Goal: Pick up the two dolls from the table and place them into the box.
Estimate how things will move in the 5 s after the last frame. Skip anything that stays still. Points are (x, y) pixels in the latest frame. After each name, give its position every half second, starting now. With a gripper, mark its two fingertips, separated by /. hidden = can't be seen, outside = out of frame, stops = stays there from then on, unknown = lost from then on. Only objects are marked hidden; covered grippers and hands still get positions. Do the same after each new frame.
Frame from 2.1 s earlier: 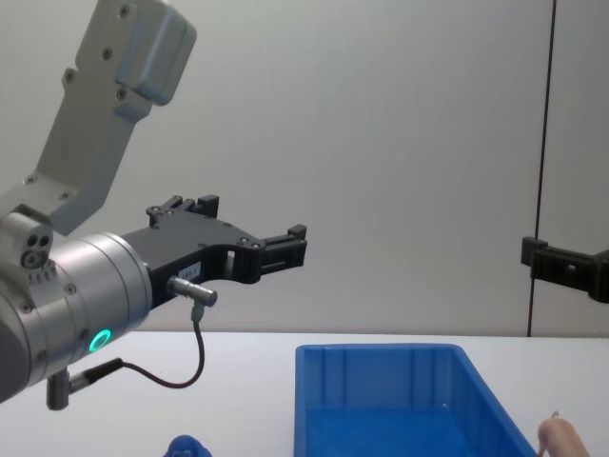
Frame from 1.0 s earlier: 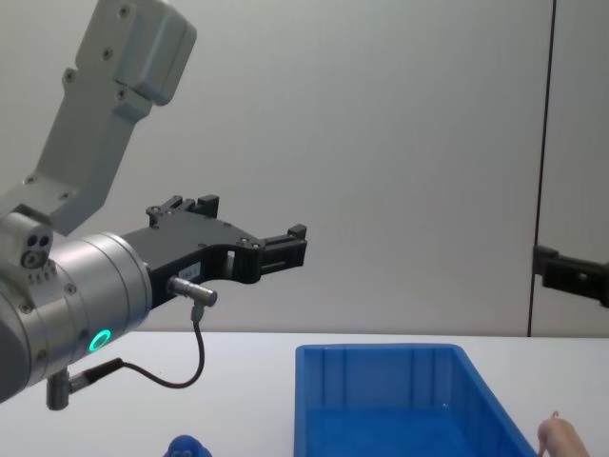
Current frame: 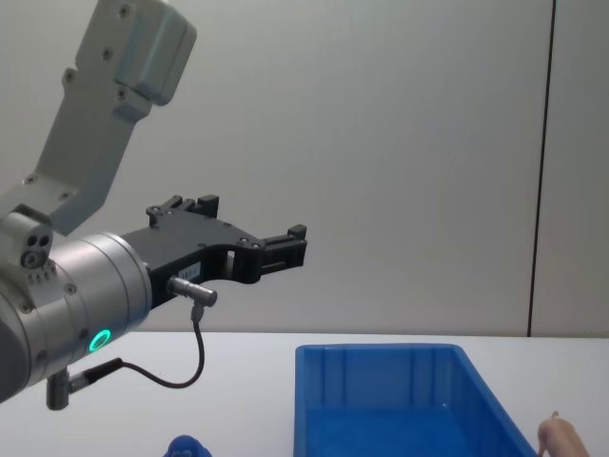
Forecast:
brown toy lion: hidden hidden hidden hidden hidden (581, 313) (494, 329) (436, 435) (447, 455) stops
right gripper: outside outside outside outside outside (585, 319)/(595, 309) (491, 293)/(527, 281) (422, 316)/(475, 299) (424, 323)/(497, 300) (479, 336)/(555, 316) (504, 388)/(579, 367)

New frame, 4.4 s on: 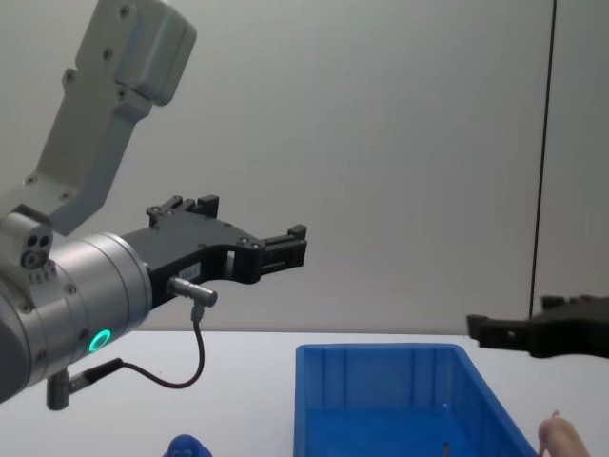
pink toy pig: (563, 445) (563, 445) (563, 445) (564, 442) (565, 437) (566, 432) (526, 378) (475, 311) (445, 344) (427, 443) (427, 443)
right gripper: (474, 326)/(550, 306) (499, 378)/(575, 357) (525, 430)/(599, 409) (540, 450)/(606, 431) (548, 448)/(601, 433) (556, 447)/(597, 436) (517, 392)/(554, 381) (466, 324)/(502, 312) (435, 304)/(484, 288) (418, 315)/(489, 294) (480, 313)/(553, 293)

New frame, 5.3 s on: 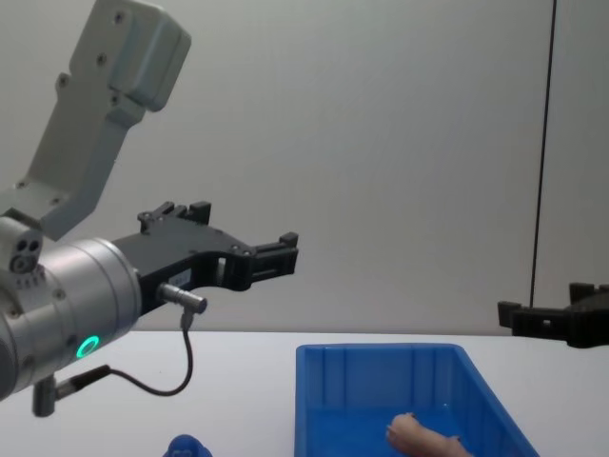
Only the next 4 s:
blue toy figure: (187, 453) (187, 453) (187, 453) (187, 453) (187, 453) (184, 452) (188, 445) (246, 362) (332, 310)
left gripper: (203, 210)/(290, 242) (176, 261)/(261, 295) (156, 339)/(236, 373) (145, 404)/(218, 437) (149, 429)/(215, 453) (161, 445)/(203, 455) (170, 438)/(207, 455) (228, 355)/(263, 375) (310, 298)/(352, 323)
right gripper: (505, 313)/(578, 293) (518, 313)/(590, 292) stops

